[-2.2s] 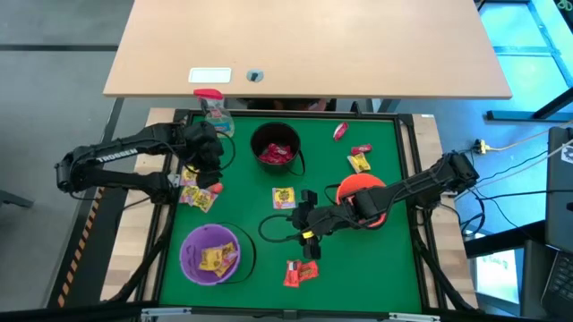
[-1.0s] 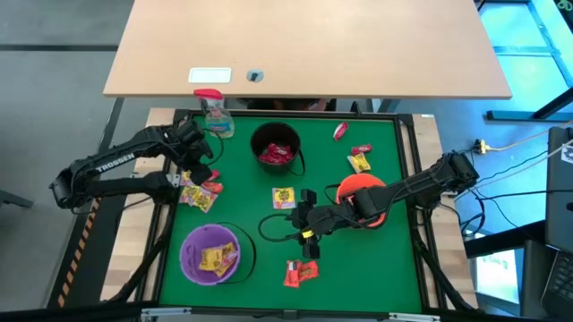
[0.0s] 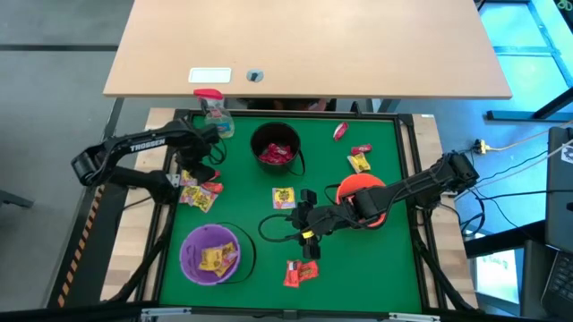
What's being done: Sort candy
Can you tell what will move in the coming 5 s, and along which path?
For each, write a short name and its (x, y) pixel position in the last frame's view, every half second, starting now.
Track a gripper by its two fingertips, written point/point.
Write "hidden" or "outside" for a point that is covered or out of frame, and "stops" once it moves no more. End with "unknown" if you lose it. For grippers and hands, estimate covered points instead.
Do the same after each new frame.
yellow candy packet: (189, 176) (189, 176) (189, 176) (189, 177) (194, 176) (208, 174) (222, 171) (227, 170) stops
robot's left gripper: (191, 172)/(197, 177) (194, 168)/(200, 173) (193, 169)/(199, 174) (192, 175)/(197, 179) (194, 176)/(196, 178) (198, 173)/(198, 173) (212, 163)/(212, 163) (221, 165)/(221, 165) (227, 156)/(229, 164) stops

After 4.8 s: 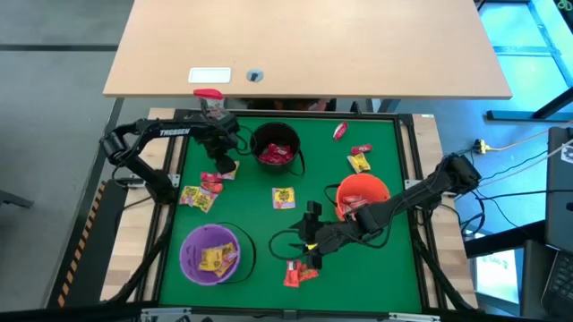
yellow candy packet: (227, 170) (228, 170) (225, 171) (220, 166) (220, 173) (221, 175) (221, 175) (220, 175) (218, 174) (218, 177) (220, 171)
robot's left gripper: (222, 160)/(226, 167) (225, 161)/(229, 167) (224, 167)/(224, 167) (219, 161)/(219, 161) (211, 161)/(211, 161) (213, 170)/(214, 170) (217, 161)/(221, 169) (217, 162)/(222, 170) (218, 167)/(221, 173) (216, 169)/(216, 169) (215, 159)/(215, 159)

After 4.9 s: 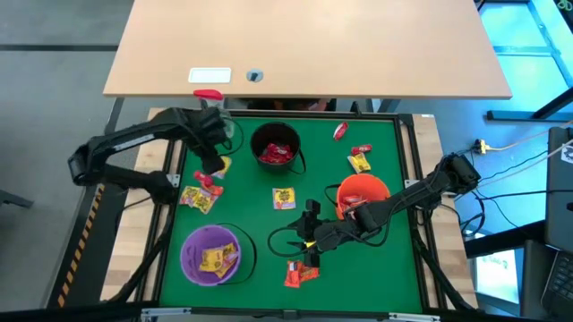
yellow candy packet: (220, 166) (219, 201) (219, 236) (220, 250) stops
robot's left gripper: (216, 159)/(216, 159) (210, 185)/(210, 185) (217, 231)/(217, 231) (217, 246)/(217, 246) (217, 249)/(216, 251) (219, 240)/(216, 249) (229, 218)/(225, 227) (240, 207)/(237, 216) (236, 194)/(233, 203) (239, 188)/(237, 196) (240, 184)/(238, 192)
robot's right gripper: (287, 242)/(288, 226) (287, 241)/(288, 226) (287, 241)/(288, 226) (286, 241)/(287, 226) (286, 241)/(287, 226) (285, 238)/(287, 223) (281, 222)/(285, 207) (280, 222)/(284, 208) (277, 214)/(282, 201) stops

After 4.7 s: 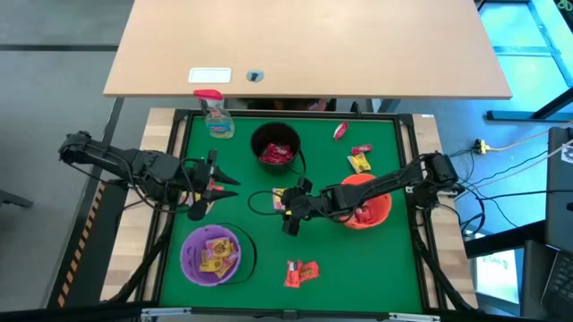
robot's right gripper: (277, 211)/(281, 199) (276, 211)/(281, 198) (276, 212)/(281, 200) (276, 210)/(281, 198) (275, 204)/(281, 192) (276, 206)/(280, 193) (279, 206)/(285, 188) (279, 207)/(285, 189) (281, 207)/(285, 195) (276, 205)/(278, 201) (270, 212)/(270, 209)

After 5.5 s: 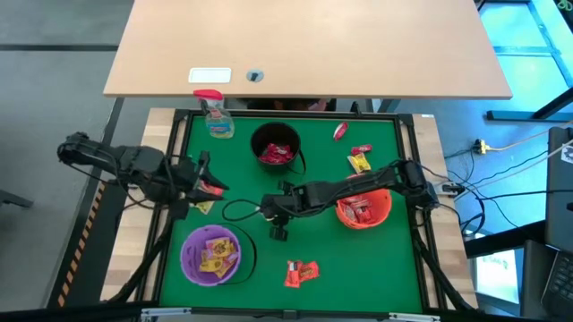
yellow candy packet: (269, 210) (264, 207) (262, 207) (260, 207) (258, 212) (260, 219) (263, 228) (264, 232) (264, 231) (264, 228) (267, 225)
robot's left gripper: (227, 190)/(224, 198) (230, 190)/(227, 199) (240, 198)/(237, 206) (242, 201)/(239, 210) (245, 202)/(242, 211) (251, 211)/(248, 220) (247, 214)/(244, 222) stops
robot's right gripper: (270, 215)/(270, 212) (267, 211)/(268, 208) (266, 212)/(267, 209) (264, 212)/(265, 209) (263, 216)/(263, 213) (260, 220)/(260, 217) (261, 220)/(261, 217) (268, 227)/(268, 223) (265, 241)/(266, 223) (268, 235)/(271, 215) (272, 228)/(273, 219)

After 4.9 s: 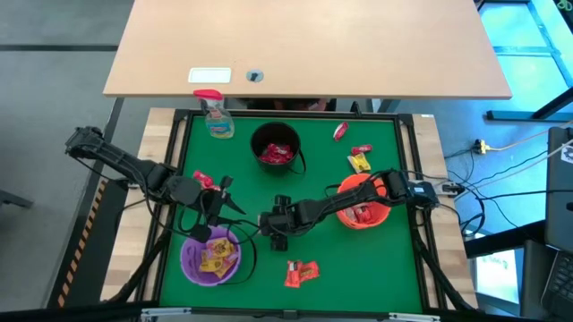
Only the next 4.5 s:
yellow candy packet: (267, 225) hidden hidden hidden hidden hidden (264, 212) (262, 213) (261, 215) (259, 216)
robot's left gripper: (245, 215)/(241, 224) (245, 215)/(241, 224) (245, 211)/(242, 220) (247, 211)/(244, 219) (248, 207)/(246, 215) (254, 206)/(251, 215) (258, 210)/(256, 218) (261, 205)/(259, 212) (259, 213)/(259, 213) (257, 213)/(257, 213)
robot's right gripper: (272, 229)/(273, 218) (277, 221)/(277, 218) (279, 210)/(280, 206) (278, 209)/(279, 205) (279, 208)/(280, 204) (271, 207)/(272, 203) (268, 211)/(268, 207) (268, 213)/(268, 209) (267, 214)/(268, 210) (273, 221)/(274, 210)

